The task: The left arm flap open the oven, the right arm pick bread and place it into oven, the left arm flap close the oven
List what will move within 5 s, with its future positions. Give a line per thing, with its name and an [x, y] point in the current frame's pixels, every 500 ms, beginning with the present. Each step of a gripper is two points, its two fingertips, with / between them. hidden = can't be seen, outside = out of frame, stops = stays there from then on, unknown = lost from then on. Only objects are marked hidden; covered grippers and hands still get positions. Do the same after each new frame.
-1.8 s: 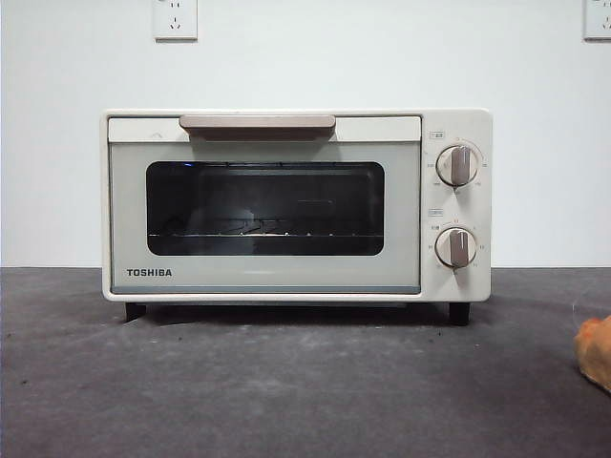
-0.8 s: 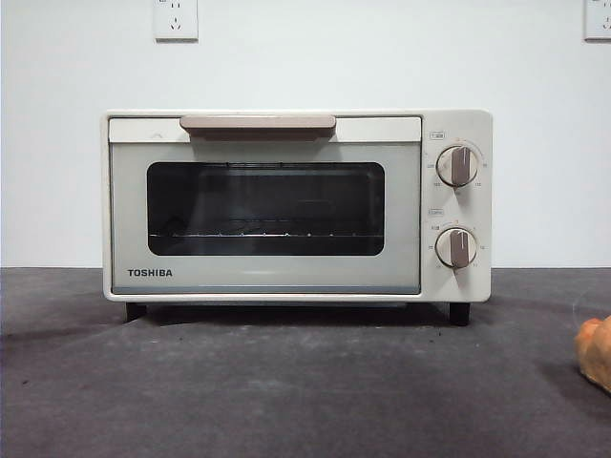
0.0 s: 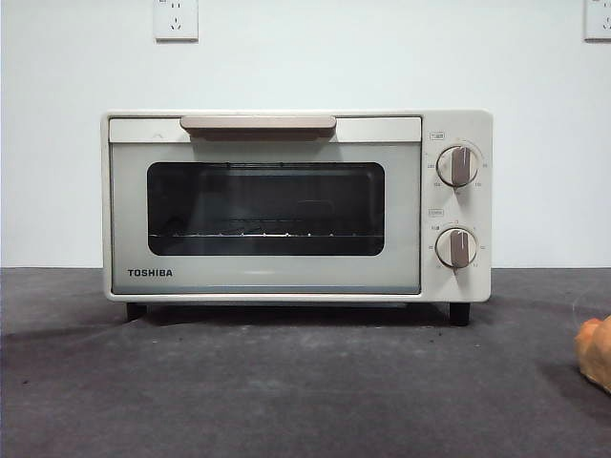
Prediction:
golden bread roll: [600, 353] [600, 353] [600, 353] [600, 353] [600, 353] [599, 351] [598, 260] hidden hidden hidden hidden
oven door with glass window: [265, 205] [265, 205] [265, 205] [265, 205] [265, 205] [265, 205] [265, 205] [265, 205] [265, 205] [260, 211] [253, 232]
left gripper: outside outside outside outside outside outside [103, 16]/[109, 11] [183, 66]/[190, 60] [233, 110]/[242, 104] [200, 148]/[210, 142] [164, 209]/[175, 200]
right gripper: outside outside outside outside [579, 259]/[609, 256] [574, 360]/[609, 355] [599, 271]/[609, 266] outside outside outside outside

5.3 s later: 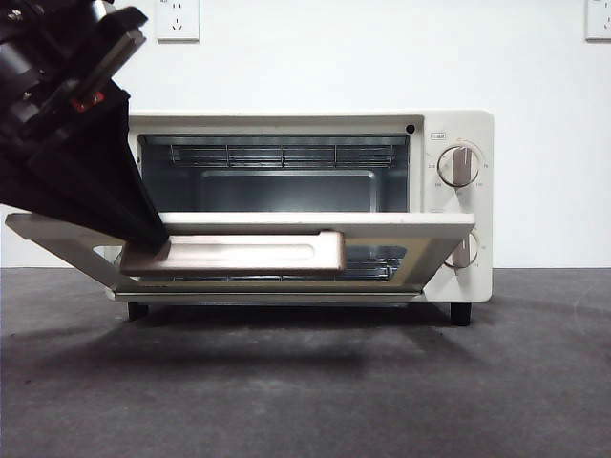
golden bread roll: hidden hidden [506, 27] [379, 106] [313, 188] [320, 205] [316, 213] [311, 219] stops
oven door with glass window: [250, 250] [250, 322] stops
left gripper: [157, 251]/[168, 240] [137, 279]/[149, 269] [77, 128]/[90, 118] outside outside outside outside outside outside [1, 111]/[5, 105] [5, 249]/[14, 240]
right gripper: outside outside [496, 0]/[563, 19] [371, 73]/[420, 98] [309, 158]/[343, 178] [317, 178]/[350, 192] [289, 190]/[350, 214] [284, 183]/[359, 215] [301, 73]/[380, 120] [439, 0]/[492, 17] outside

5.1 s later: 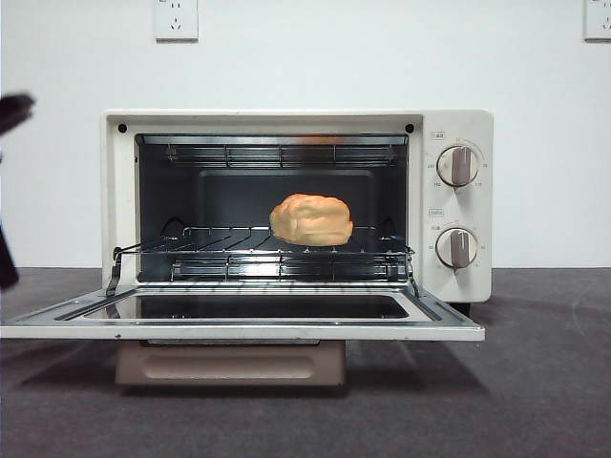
golden bread roll: [311, 219] [311, 219] [312, 218] [314, 206] [313, 207] [313, 212] stops
oven door with glass window: [250, 320] [250, 320] [251, 312] [256, 233] [264, 204] stops
left gripper: [7, 288]/[17, 279] [1, 369]/[8, 361] [11, 368]/[20, 358] [86, 260]/[92, 252] [134, 130]/[135, 125] [105, 41]/[106, 35] [45, 7]/[47, 1] outside outside outside outside

